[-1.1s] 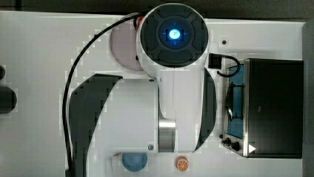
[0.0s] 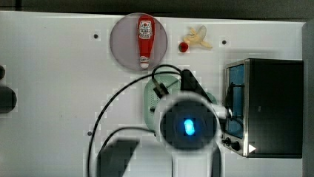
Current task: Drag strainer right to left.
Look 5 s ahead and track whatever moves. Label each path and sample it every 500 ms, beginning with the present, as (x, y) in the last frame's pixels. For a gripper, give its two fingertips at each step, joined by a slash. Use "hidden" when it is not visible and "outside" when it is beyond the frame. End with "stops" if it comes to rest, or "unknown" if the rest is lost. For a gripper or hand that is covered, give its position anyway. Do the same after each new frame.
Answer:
green oval strainer: (164, 104) (164, 104) (164, 104) (161, 104) (154, 103) (141, 102) (126, 101) (110, 100) (98, 97) (84, 99) (72, 100)
gripper: (181, 121)/(164, 95) (168, 122)/(159, 102) (158, 107)/(154, 87) (150, 115)/(148, 95) (139, 115)/(138, 95) (123, 115)/(122, 95) (108, 120)/(108, 100) (95, 110)/(96, 91) (82, 107)/(83, 87) (70, 108)/(72, 88) (60, 108)/(62, 88)

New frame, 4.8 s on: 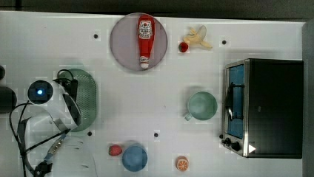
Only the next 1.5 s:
green oval strainer: (76, 100) (66, 99) stops
gripper: (63, 108)/(65, 89) (53, 110)/(55, 91) (58, 123)/(56, 102) (61, 113)/(46, 86)

